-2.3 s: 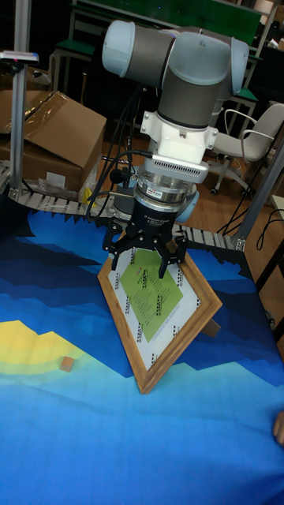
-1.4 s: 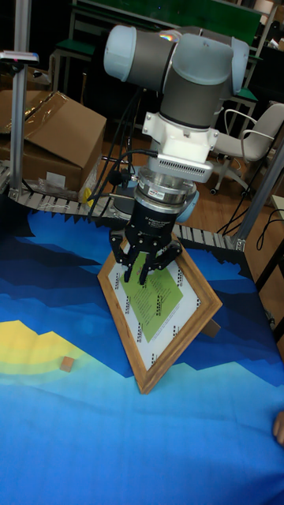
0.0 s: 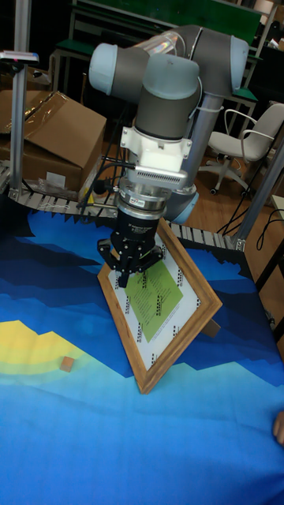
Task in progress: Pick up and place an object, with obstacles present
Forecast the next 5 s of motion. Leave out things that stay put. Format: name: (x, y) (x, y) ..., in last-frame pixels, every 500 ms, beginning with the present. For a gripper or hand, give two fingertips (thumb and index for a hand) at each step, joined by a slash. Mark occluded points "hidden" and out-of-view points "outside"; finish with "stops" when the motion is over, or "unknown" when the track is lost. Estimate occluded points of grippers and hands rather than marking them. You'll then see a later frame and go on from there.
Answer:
small wooden cube: (67, 364) (67, 364) (67, 364) (67, 364) (67, 364) (67, 364) (67, 364) (67, 364) (67, 364) (66, 362) (62, 357)
black two-finger gripper: (120, 286)/(124, 287) (103, 294)/(106, 294) (81, 303)/(84, 303) (72, 324)/(76, 324) (66, 348)/(70, 348) (62, 363)/(68, 363) (57, 365)/(75, 363) (52, 367)/(82, 363) (50, 369)/(82, 365) (50, 367)/(78, 365) (52, 361)/(72, 360)
human hand: (282, 445)/(276, 434) (282, 445)/(276, 434) (282, 445)/(276, 434) outside outside outside outside outside outside (281, 425)/(271, 415) (281, 425)/(271, 415)

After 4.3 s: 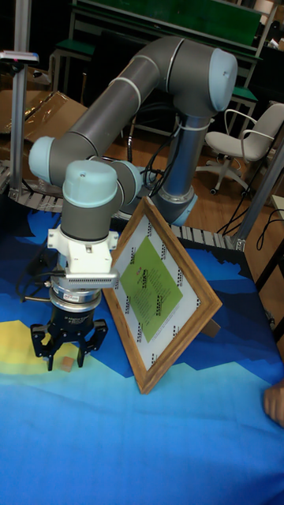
small wooden cube: (67, 364) (64, 359) (61, 354) (75, 335) (93, 313) (110, 291) (125, 271) (146, 252) (194, 238) (214, 264) (217, 293)
black two-finger gripper: (50, 370)/(80, 367) (51, 363)/(74, 362) (53, 357)/(68, 357) (67, 337)/(81, 338) (85, 314)/(100, 316) (103, 291)/(117, 294) (117, 271)/(132, 273) (138, 252)/(153, 253) (185, 238)/(201, 240) (206, 263)/(220, 267) (210, 292)/(223, 296)

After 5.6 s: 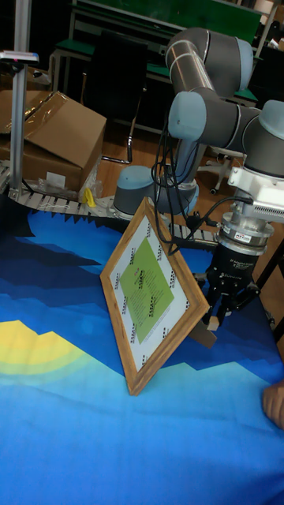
small wooden cube: (213, 324) (215, 323) (228, 344) (244, 371) hidden hidden hidden hidden hidden hidden hidden
black two-finger gripper: (206, 323)/(219, 325) (208, 323)/(221, 325) (205, 318)/(226, 322) (202, 312)/(233, 318) (203, 303)/(231, 308) (197, 288)/(221, 293) (179, 265)/(197, 269) (156, 248)/(169, 251) (114, 253)/(122, 255) (100, 279)/(105, 280) (92, 294)/(96, 295)
human hand: (281, 427)/(271, 417) (281, 427)/(271, 417) (281, 427)/(270, 417) (281, 426)/(270, 416) (268, 392)/(260, 389) (261, 376)/(255, 375) (261, 387)/(257, 378) (260, 396)/(259, 380) outside outside outside

